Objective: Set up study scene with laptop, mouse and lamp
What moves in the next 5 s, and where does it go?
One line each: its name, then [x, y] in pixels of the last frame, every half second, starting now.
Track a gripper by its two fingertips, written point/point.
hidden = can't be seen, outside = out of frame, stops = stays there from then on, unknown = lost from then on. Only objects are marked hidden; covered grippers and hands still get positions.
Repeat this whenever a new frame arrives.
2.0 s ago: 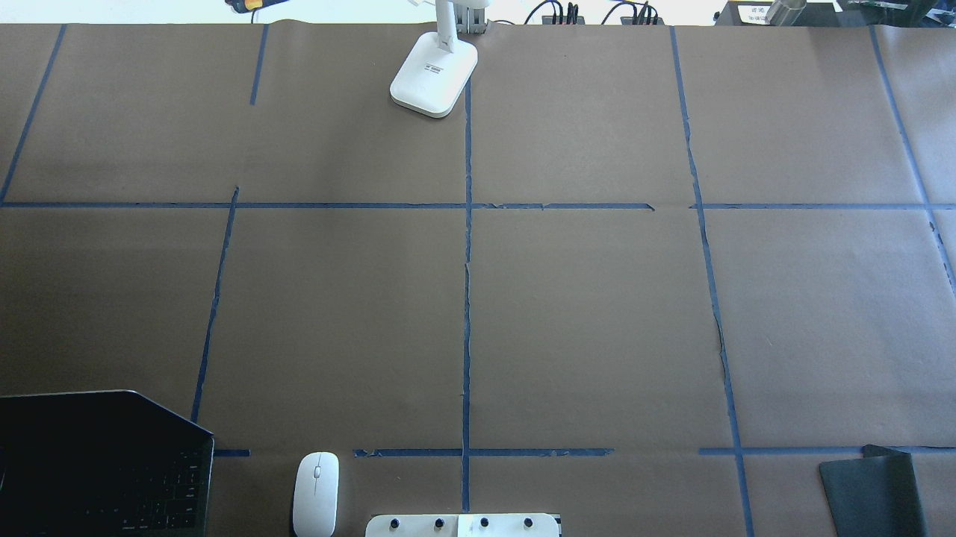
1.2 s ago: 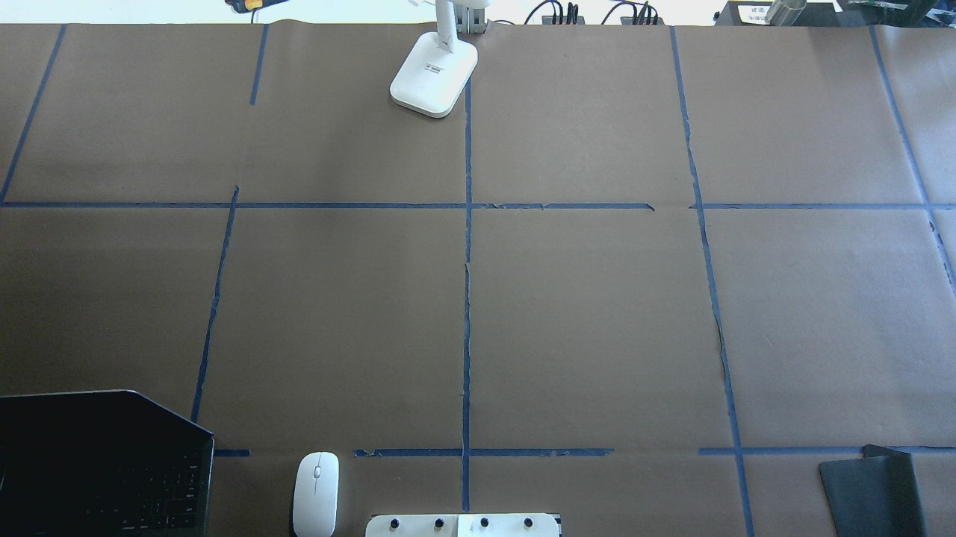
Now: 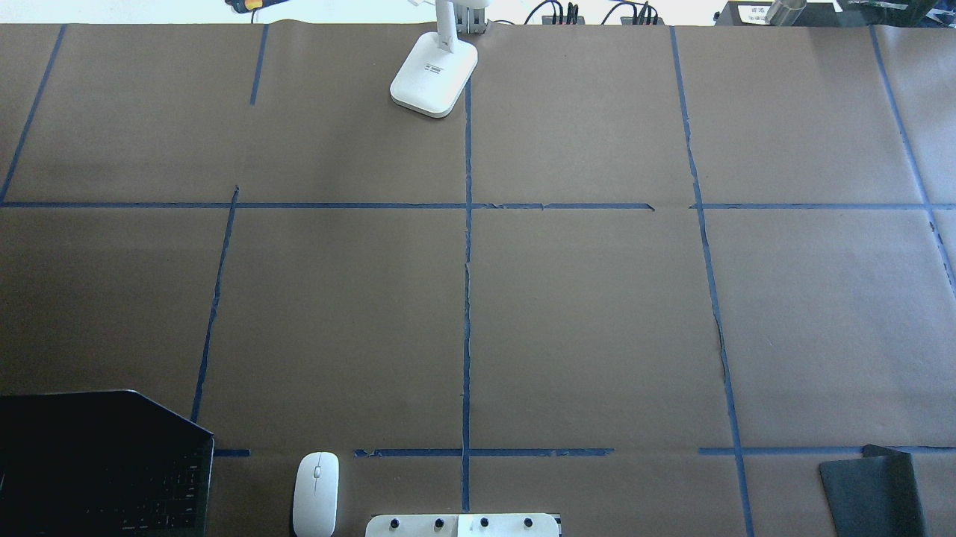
open gray laptop: [96, 474] [96, 474] [96, 474] [96, 474] [98, 473] [104, 469] [122, 447] [177, 357] [251, 286] [326, 215] [357, 185]
robot's left gripper: outside [19, 286]/[22, 349] [44, 345]/[33, 417] [40, 379]/[25, 444] [50, 393]/[41, 434] [56, 405]/[54, 409] [76, 359]/[74, 363] [141, 264]/[139, 267] [235, 178]/[234, 181] [335, 122]/[335, 125] [368, 102]/[368, 108]

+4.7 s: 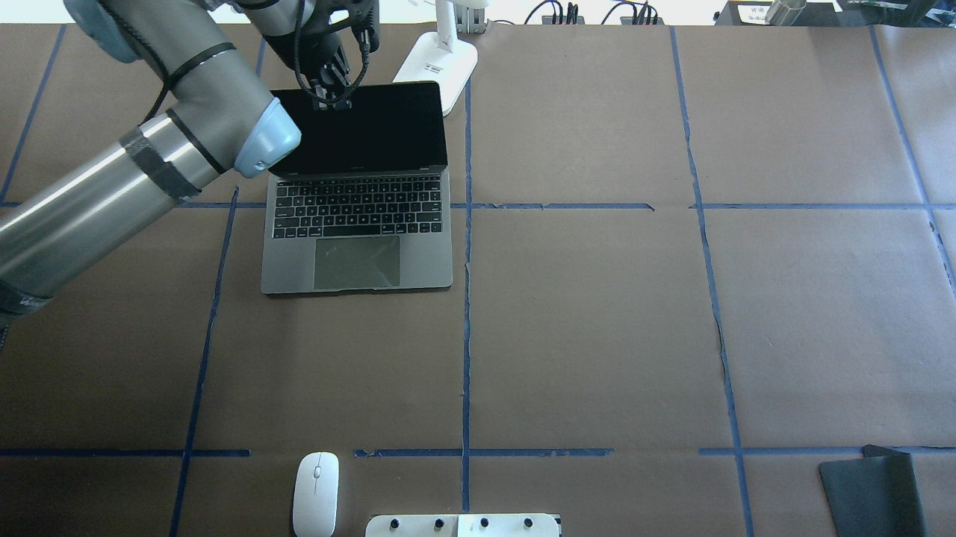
robot's left gripper: [355, 112]/[355, 115] [368, 93]/[368, 112] [323, 78]/[323, 131] [230, 92]/[240, 147] [106, 141]/[153, 172] outside/[14, 193] outside stops
robot's right gripper: outside outside outside outside outside outside outside [906, 377]/outside [914, 425]/outside [892, 456]/[947, 456] [898, 474]/[948, 473]

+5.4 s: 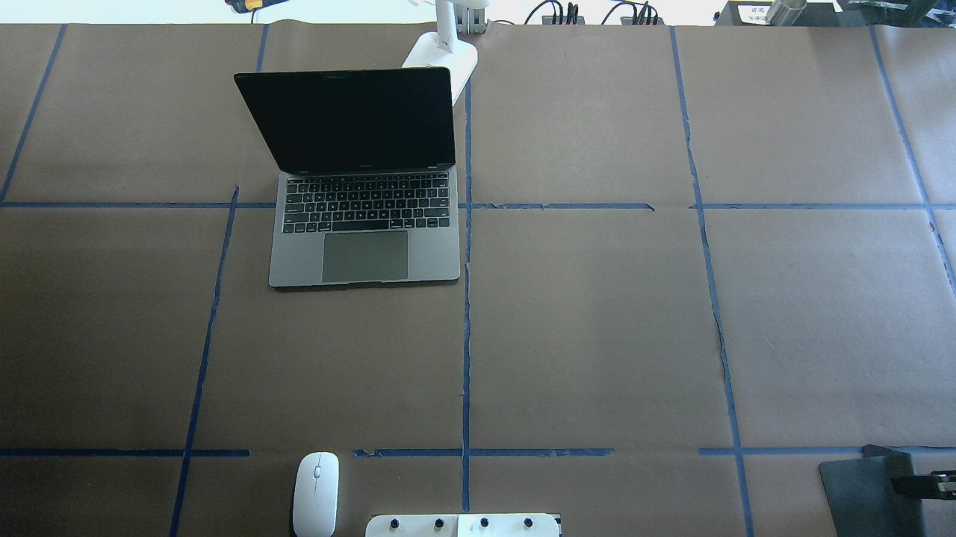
dark mouse pad: [874, 498] [875, 498] [872, 500] [857, 500] [809, 481] [713, 411] [599, 317] [529, 236] [503, 209] stops
robot's left gripper: outside outside outside outside outside outside outside outside outside outside outside/[49, 221]
robot's right gripper: [895, 485]/[941, 483] [894, 493]/[932, 490] [888, 491]/[915, 489] [886, 488]/[889, 488] [845, 463]/[846, 463] [748, 392]/[749, 392] [630, 292]/[631, 292] [552, 209]/[553, 210] [526, 177]/[531, 179] [540, 164]/[576, 177] [649, 157]/[703, 160]

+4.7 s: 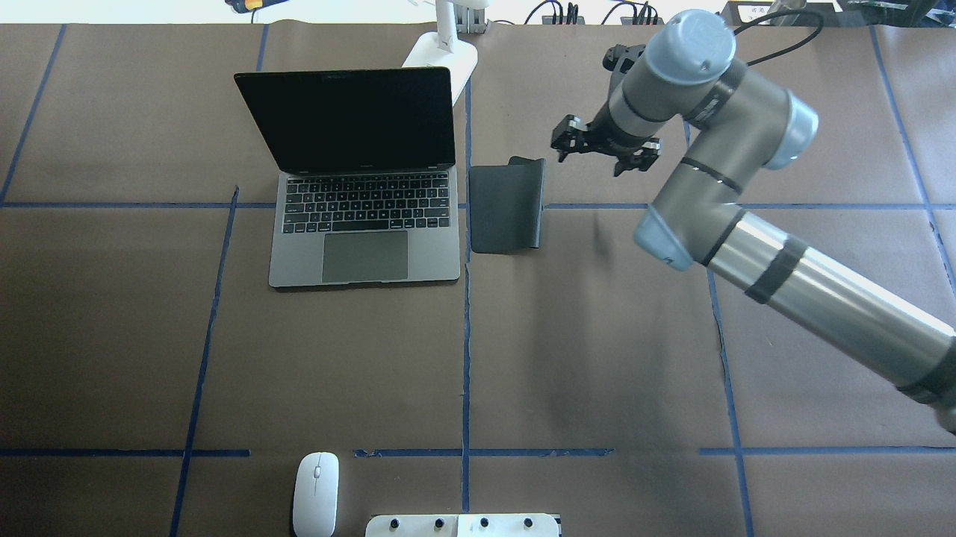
white computer mouse: [315, 495] [315, 495] [315, 495] [315, 495] [315, 495] [315, 495] [315, 495] [315, 495] [350, 455] [405, 390] [461, 325]
robot's left gripper: outside [47, 225]/[103, 236] [177, 311]/[236, 314] [242, 417]/[302, 416] [264, 468]/[326, 467] [273, 510]/[336, 511] [281, 524]/[343, 527] [286, 517]/[347, 520] [298, 511]/[339, 513] [329, 471]/[369, 473] [424, 360]/[464, 361]
robot's right gripper: [567, 159]/[615, 171] [714, 158]/[769, 156] [916, 203]/outside outside outside stops

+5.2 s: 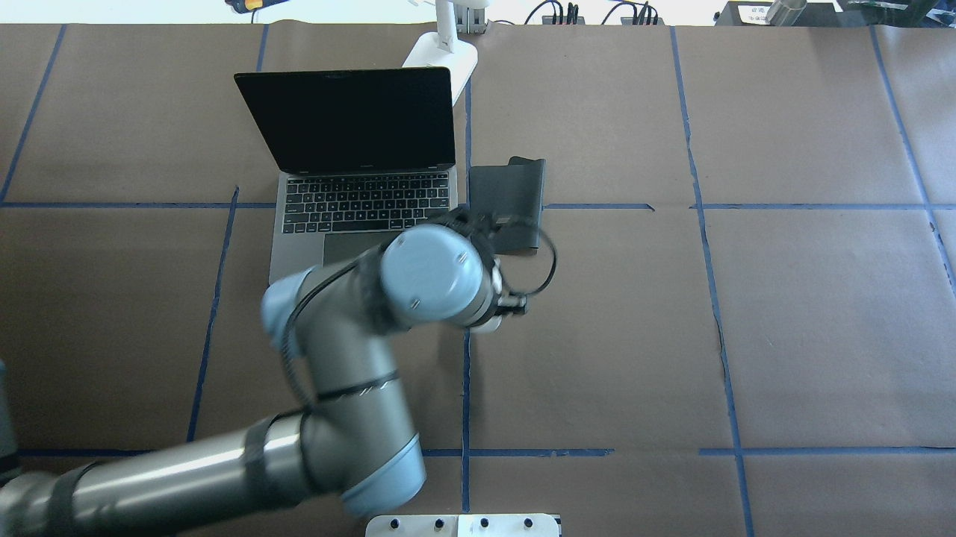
white computer mouse: [482, 300] [497, 259] [512, 217] [519, 203] stops
robot's left gripper: [462, 312]/[501, 313] [521, 235]/[557, 234] [508, 216]/[542, 215] [509, 214]/[543, 214] [504, 208]/[556, 207] [481, 223]/[537, 220] [369, 253]/[428, 256] [199, 224]/[256, 248] outside/[10, 222] outside outside

